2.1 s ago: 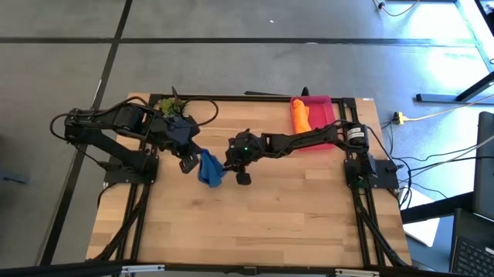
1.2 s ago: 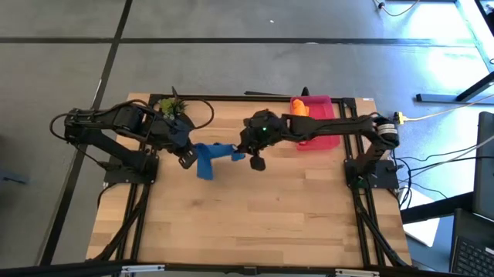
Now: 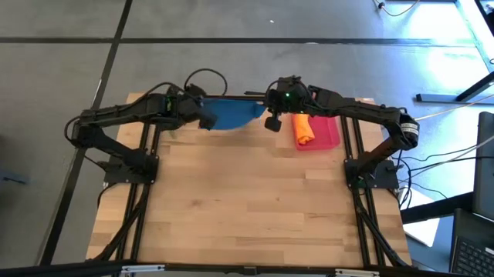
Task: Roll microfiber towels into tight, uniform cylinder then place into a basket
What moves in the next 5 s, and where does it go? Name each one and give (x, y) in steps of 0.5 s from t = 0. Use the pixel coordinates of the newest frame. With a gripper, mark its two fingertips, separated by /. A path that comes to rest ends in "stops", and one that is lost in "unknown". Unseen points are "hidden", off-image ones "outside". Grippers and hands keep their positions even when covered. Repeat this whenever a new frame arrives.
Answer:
blue microfiber towel: (231, 113) (245, 137) (250, 156) (251, 161) (249, 163) (248, 164) stops
robot's left gripper: (202, 100)/(202, 100) (213, 127)/(213, 127) (219, 168)/(219, 168) (218, 181)/(218, 181) (212, 183)/(212, 183) (213, 178)/(213, 178) (216, 169)/(216, 169) (215, 167)/(215, 167) (215, 165)/(218, 167) (217, 169)/(220, 171) (220, 176)/(223, 179)
robot's right gripper: (261, 104)/(261, 104) (268, 139)/(268, 139) (277, 167)/(277, 167) (277, 177)/(277, 177) (273, 167)/(273, 167) (269, 160)/(269, 160) (270, 151)/(270, 151) (267, 148)/(267, 146) (267, 152)/(267, 144) (267, 169)/(266, 162) (264, 159)/(263, 152)

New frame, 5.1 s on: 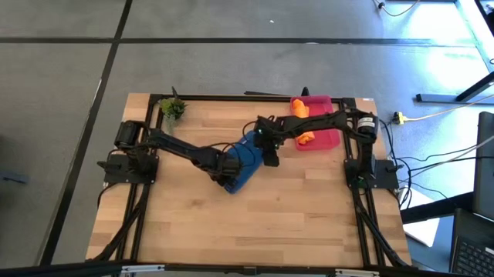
blue microfiber towel: (244, 162) (243, 162) (242, 160) (242, 158) (242, 156) (242, 155) (242, 155) (242, 155) (242, 155) (242, 150) (243, 142)
robot's left gripper: (222, 177)/(225, 180) (216, 163)/(219, 165) (211, 168)/(214, 170) (216, 174)/(219, 177) (218, 174)/(221, 177) (214, 158)/(217, 161) (212, 156)/(215, 158) stops
robot's right gripper: (262, 156)/(262, 149) (265, 154)/(265, 148) (265, 160)/(265, 154) (261, 149)/(261, 143) (263, 141)/(264, 135) (262, 166)/(259, 159) (255, 183)/(250, 176) (252, 185)/(247, 178) (250, 181)/(250, 180) (247, 172)/(247, 172) (248, 151)/(248, 151)

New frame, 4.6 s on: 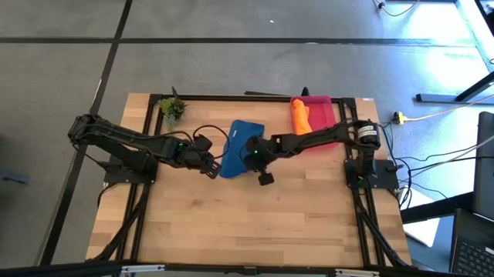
blue microfiber towel: (242, 148) (243, 141) (246, 138) (248, 136) (248, 136) (248, 139) (247, 150) (245, 158) stops
robot's right gripper: (247, 170)/(247, 169) (249, 146)/(249, 146) (257, 137)/(257, 136) (259, 136)/(259, 136) (260, 136)/(264, 130) (257, 146)/(261, 139) (259, 168)/(262, 160) (259, 164)/(261, 155) (262, 170)/(260, 160) (259, 178)/(255, 168) (258, 174)/(257, 168)

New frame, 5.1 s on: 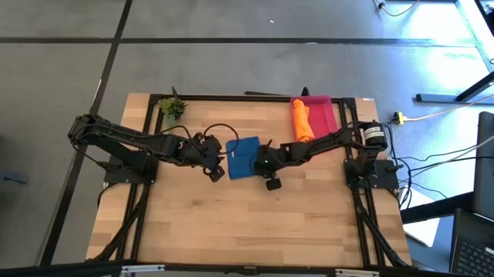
blue microfiber towel: (245, 158) (245, 158) (245, 158) (245, 159) (245, 161) (245, 162) (246, 155) (248, 150) stops
robot's left gripper: (222, 154)/(224, 158) (223, 155)/(225, 158) (224, 158)/(226, 162) (224, 159)/(226, 162) (223, 157)/(226, 162) (223, 157)/(226, 162) (223, 157)/(226, 163) (229, 157)/(231, 162) (238, 152)/(240, 158) (241, 145)/(243, 151) (243, 145)/(245, 150)
robot's right gripper: (258, 173)/(257, 168) (257, 172)/(257, 172) (256, 173)/(256, 172) (256, 173)/(256, 173) (256, 175)/(256, 175) (255, 171)/(255, 170) (255, 160)/(255, 160) (256, 152)/(256, 152) stops

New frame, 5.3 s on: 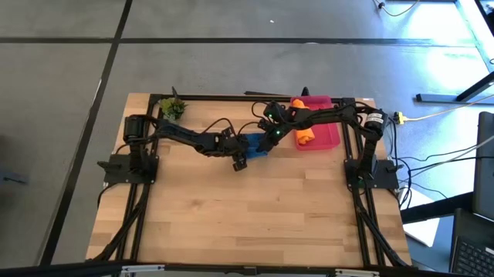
robot's left gripper: (243, 146)/(245, 151) (244, 147)/(246, 153) (243, 151)/(245, 157) (242, 152)/(244, 157) (242, 152)/(244, 158) (242, 153)/(244, 158) (241, 149)/(242, 154) (240, 156)/(241, 162) stops
robot's right gripper: (257, 151)/(257, 151) (256, 150)/(257, 148) (258, 145)/(260, 141) (260, 168)/(258, 162) (258, 156)/(257, 150) (260, 160)/(260, 154) (260, 160)/(260, 154) (259, 160)/(259, 155) (264, 158)/(263, 152) (263, 163)/(261, 156) (265, 161)/(264, 156)

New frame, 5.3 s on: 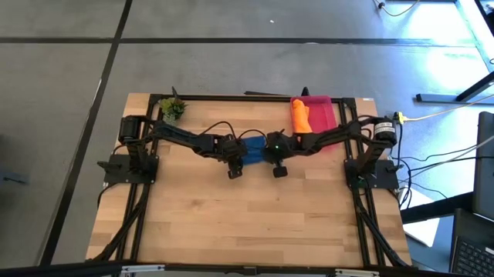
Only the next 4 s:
robot's left gripper: (239, 158)/(240, 163) (239, 158)/(241, 164) (241, 160)/(242, 166) (241, 160)/(241, 166) (245, 156)/(246, 162) (242, 148)/(244, 154) (242, 151)/(242, 155) stops
robot's right gripper: (265, 159)/(265, 158) (263, 158)/(263, 157) (262, 150)/(262, 149) (261, 146)/(261, 146) (261, 146)/(261, 146) (261, 146)/(261, 146) (260, 145)/(261, 145) (263, 147)/(264, 147) (265, 149)/(265, 148)

